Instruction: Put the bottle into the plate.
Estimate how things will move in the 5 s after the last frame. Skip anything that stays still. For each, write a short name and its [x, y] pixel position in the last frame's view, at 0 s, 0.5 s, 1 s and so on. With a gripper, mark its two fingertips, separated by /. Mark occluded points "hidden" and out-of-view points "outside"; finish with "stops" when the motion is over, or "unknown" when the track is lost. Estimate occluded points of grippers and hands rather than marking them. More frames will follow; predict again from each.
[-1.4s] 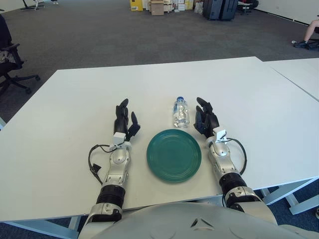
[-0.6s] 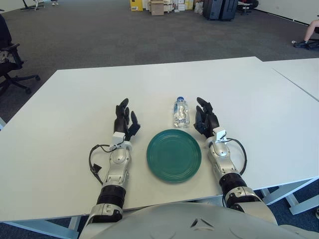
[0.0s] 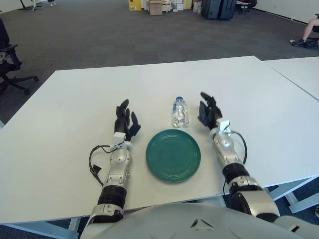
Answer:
right gripper: [201, 102]/[201, 93] [195, 88]/[190, 65] [189, 73]/[178, 37] [188, 70]/[170, 32] [199, 84]/[170, 66] [205, 94]/[170, 89] [204, 98]/[169, 95] [199, 102]/[164, 100] [193, 106]/[159, 104] [192, 110]/[158, 107] [192, 116]/[159, 112]

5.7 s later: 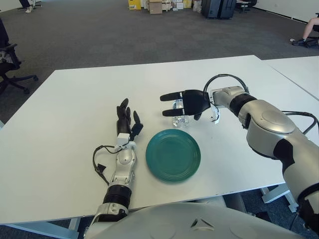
clear water bottle with blue cap: [180, 113] [180, 113] [180, 113] [180, 113] [180, 113] [180, 113] [181, 113] [181, 113] [183, 112] [185, 110] [186, 109]
right gripper: [196, 119]/[163, 114] [196, 119]/[163, 112] [195, 120]/[163, 113] [194, 121]/[162, 114] [193, 122]/[161, 115] [192, 123]/[160, 115] [192, 123]/[162, 116] [192, 123]/[168, 118] [191, 122]/[172, 118] [192, 121]/[173, 116] [193, 120]/[174, 114]

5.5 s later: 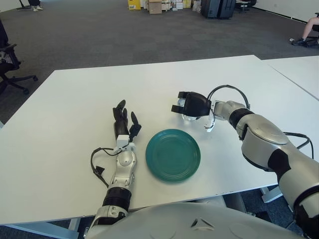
clear water bottle with blue cap: [187, 108] [184, 97] [182, 87] [183, 81] [182, 82] [179, 91] [176, 101] [173, 111] [172, 127] [171, 142] [171, 151]
right gripper: [195, 119]/[175, 111] [191, 107]/[174, 95] [188, 95]/[174, 80] [189, 90]/[179, 73] [189, 91]/[178, 74] [187, 101]/[176, 84] [186, 111]/[173, 94] [184, 121]/[171, 105] [184, 135]/[169, 119] [184, 148]/[168, 134] [185, 156]/[168, 143]

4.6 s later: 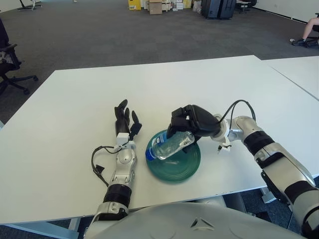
clear water bottle with blue cap: [171, 145] [171, 153] [172, 157] [173, 155] [174, 154] [175, 152] [175, 138] [177, 132] [177, 132] [177, 134] [177, 136]
right gripper: [184, 151]/[168, 137] [186, 157]/[168, 145] [187, 161]/[169, 149] [187, 160]/[170, 147] [188, 159]/[170, 146] [188, 158]/[170, 144] [187, 145]/[171, 130] [188, 140]/[172, 124] [188, 140]/[173, 124] [188, 142]/[173, 126] [188, 144]/[173, 128]

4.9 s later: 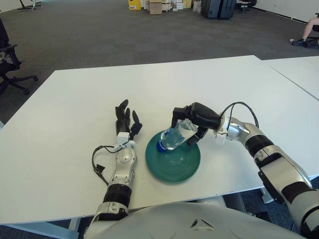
clear water bottle with blue cap: [177, 135] [176, 140] [176, 143] [175, 144] [174, 145] stops
right gripper: [188, 144]/[173, 127] [188, 147]/[172, 131] [188, 149]/[171, 133] [189, 150]/[169, 131] [191, 151]/[165, 127] [192, 148]/[162, 121] [190, 134]/[164, 102] [189, 112]/[173, 77] [189, 84]/[187, 48] [189, 82]/[190, 48] [188, 87]/[190, 56]

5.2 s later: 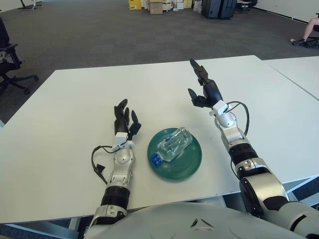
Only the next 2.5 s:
right gripper: [188, 89]/[190, 60] [194, 95]/[197, 74] [199, 100]/[203, 88] [201, 103]/[204, 93] stops

